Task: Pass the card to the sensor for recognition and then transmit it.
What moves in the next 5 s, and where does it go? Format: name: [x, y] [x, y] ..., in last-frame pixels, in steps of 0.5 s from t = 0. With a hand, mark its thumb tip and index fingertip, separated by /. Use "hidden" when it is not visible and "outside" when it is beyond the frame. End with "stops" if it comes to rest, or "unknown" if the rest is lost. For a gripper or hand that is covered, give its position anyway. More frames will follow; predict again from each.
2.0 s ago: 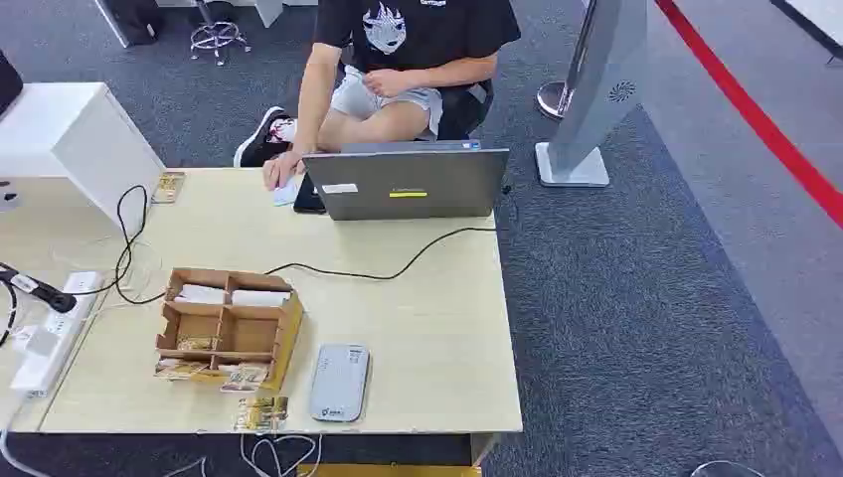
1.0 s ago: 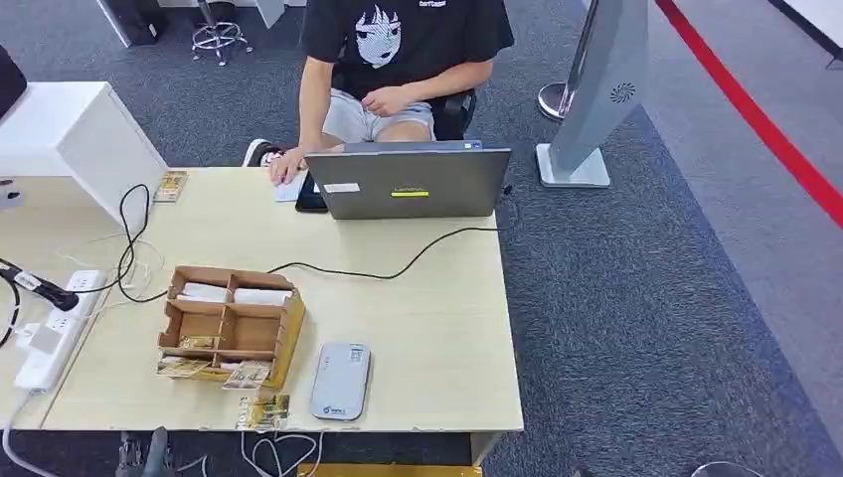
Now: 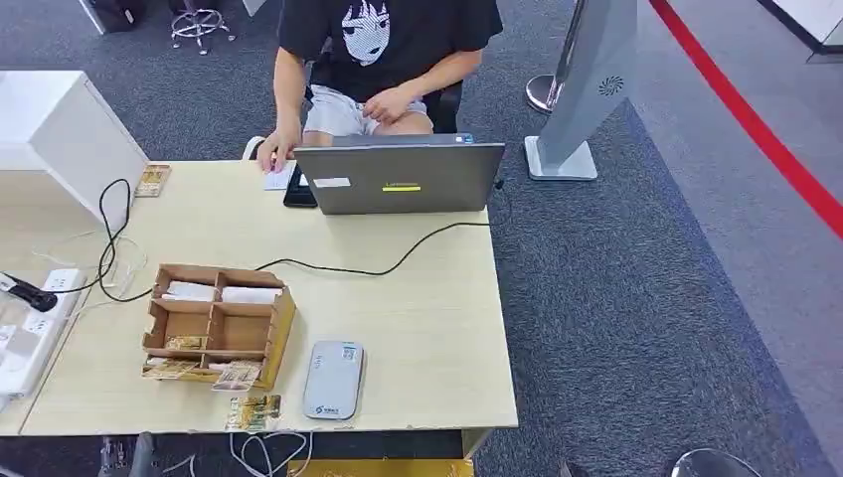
white card: [279, 175] [285, 170] [291, 166] [292, 165] [292, 164] [287, 159] [278, 133] [252, 123] [234, 177] [237, 184] [242, 173]
yellow printed card packet: [236, 377] [239, 370] [243, 362] stops
left robot hand: [145, 435]/[121, 445] [138, 422]/[115, 427] [131, 408]/[109, 409] [124, 402]/[106, 402] [84, 410]/[57, 409] [66, 360]/[11, 388] [196, 198]/[86, 90] [236, 148]/[217, 49] [236, 186]/[234, 96] [238, 194]/[240, 107] [248, 178]/[253, 136]
right robot hand: outside outside outside outside outside outside [560, 456]/[568, 445] [540, 439]/[547, 428] [537, 440]/[543, 430] stops
human hand on the left: [291, 156]/[278, 170] [297, 151]/[283, 165] [303, 147]/[289, 160] [302, 147]/[290, 160] [301, 147]/[288, 160] [294, 142]/[284, 157] [278, 129]/[282, 144] [237, 119]/[242, 133] [229, 169]/[245, 174] [230, 177]/[245, 181] [240, 167]/[254, 177]
human hand on the right: [367, 104]/[365, 116] [369, 106]/[366, 118] [370, 108]/[367, 120] [369, 110]/[366, 122] [369, 111]/[366, 123] [369, 113]/[366, 125] [369, 116]/[366, 128] stops

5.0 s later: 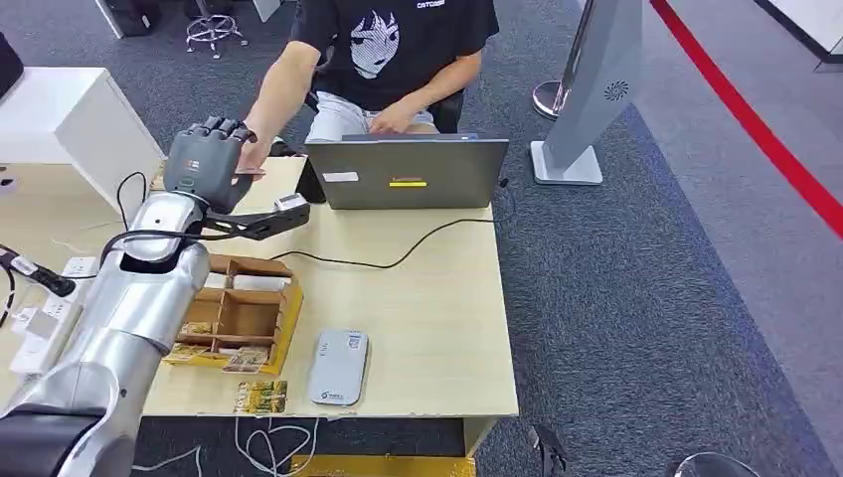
white card: [242, 173] [256, 161] [321, 231] [383, 357] [383, 381] [370, 375] [358, 371] [345, 368] [334, 369] [336, 372] [332, 354]
left robot hand: [248, 178]/[253, 136] [254, 166]/[256, 149] [323, 236]/[327, 223] [395, 361]/[398, 348] [395, 384]/[398, 372] [384, 375]/[385, 364] [376, 368]/[377, 358] [361, 363]/[362, 353] [350, 363]/[351, 353] [350, 368]/[350, 357] [348, 350]/[348, 339]
right robot hand: [533, 436]/[539, 426] [533, 439]/[539, 428] [543, 454]/[548, 443] [554, 471]/[560, 462] stops
human hand on the left: [240, 167]/[254, 177] [242, 156]/[259, 178] [248, 172]/[239, 178] [278, 161]/[271, 166] [340, 139]/[331, 144] stops
human hand on the right: [373, 121]/[370, 133] [374, 121]/[371, 133] [374, 121]/[371, 132] [386, 122]/[386, 133] [417, 127]/[427, 137] [403, 130]/[408, 139] stops

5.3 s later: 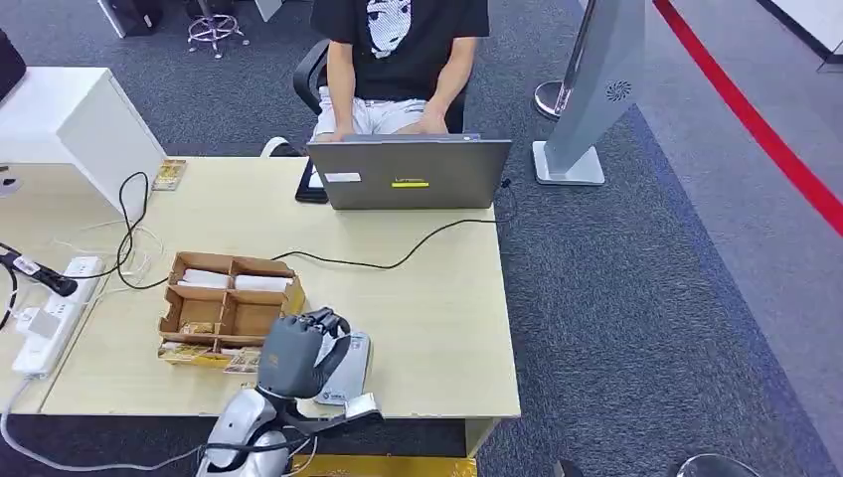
white card: [329, 344] [323, 331] [271, 256] [232, 196] [237, 195] hidden hidden [236, 195] stops
left robot hand: [346, 339]/[346, 328] [340, 324]/[341, 314] [288, 253]/[288, 242] [246, 197]/[246, 185] [249, 201]/[247, 182] [269, 217]/[255, 164] [293, 244]/[277, 166] [333, 319]/[350, 252] [340, 351]/[369, 289] [339, 358]/[369, 297] [325, 374]/[351, 313]
right robot hand: [557, 470]/[564, 460] [553, 466]/[560, 456] [540, 455]/[542, 442] [529, 445]/[528, 431] [530, 446]/[529, 432] [532, 449]/[531, 435] [535, 454]/[536, 440] [545, 463]/[550, 452] [552, 468]/[559, 458] [555, 470]/[563, 461] outside
human hand on the left: [342, 140]/[333, 146] [345, 140]/[335, 146] [300, 178]/[278, 166] [266, 207]/[236, 183] [273, 199]/[246, 186] [267, 178]/[239, 170] [277, 157]/[251, 155] [354, 140]/[343, 146] [369, 137]/[361, 144] stops
human hand on the right: [402, 130]/[407, 140] [412, 130]/[419, 140] [408, 130]/[414, 140] [404, 130]/[410, 140] [402, 130]/[409, 140] [403, 129]/[411, 139] [400, 126]/[408, 137] [387, 119]/[387, 133] [378, 120]/[377, 133] stops

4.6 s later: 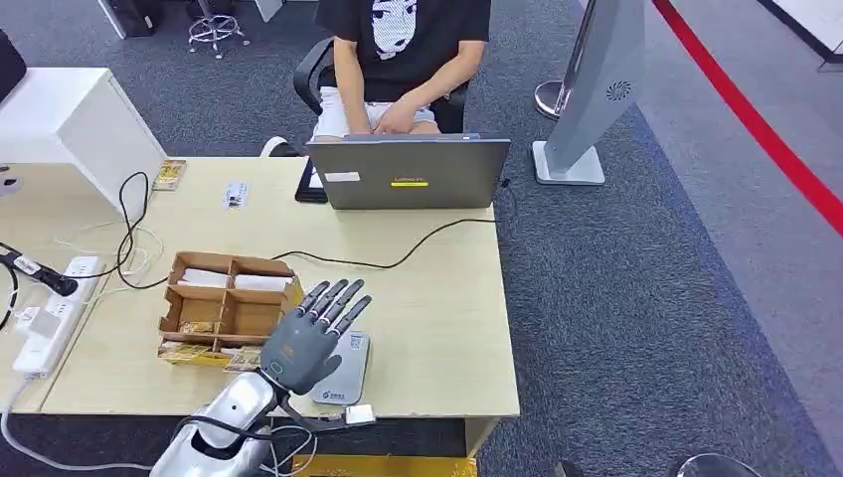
left robot hand: [339, 358]/[369, 298] [321, 378]/[346, 316] [298, 375]/[318, 310] [274, 372]/[290, 304] [250, 369]/[262, 298] [255, 368]/[266, 299] [259, 366]/[271, 301] [263, 364]/[274, 302] [266, 361]/[277, 302] [266, 361]/[278, 300] [263, 353]/[270, 339]

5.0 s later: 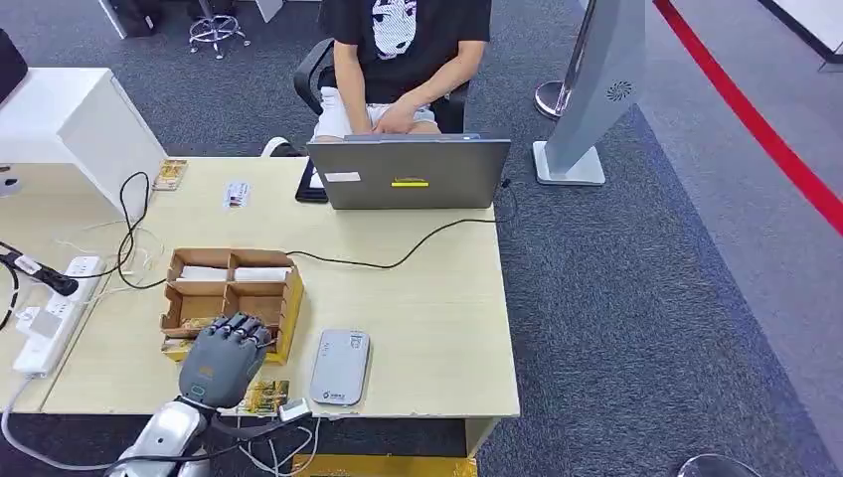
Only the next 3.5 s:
yellow printed card packet: [250, 349] [250, 345] [244, 297] [241, 265] [225, 182] hidden hidden hidden
left robot hand: [263, 353]/[270, 339] [266, 349]/[274, 340] [262, 302]/[267, 289] [262, 262]/[266, 249] [240, 184]/[242, 169] [242, 168]/[242, 132] [252, 171]/[250, 109] [259, 173]/[257, 90]
human hand on the left: [373, 137]/[366, 144] [373, 137]/[366, 144] [372, 137]/[365, 144] [306, 120]/[309, 128] [236, 130]/[241, 157] [211, 129]/[209, 151] [197, 125]/[185, 134] [186, 121]/[166, 120]

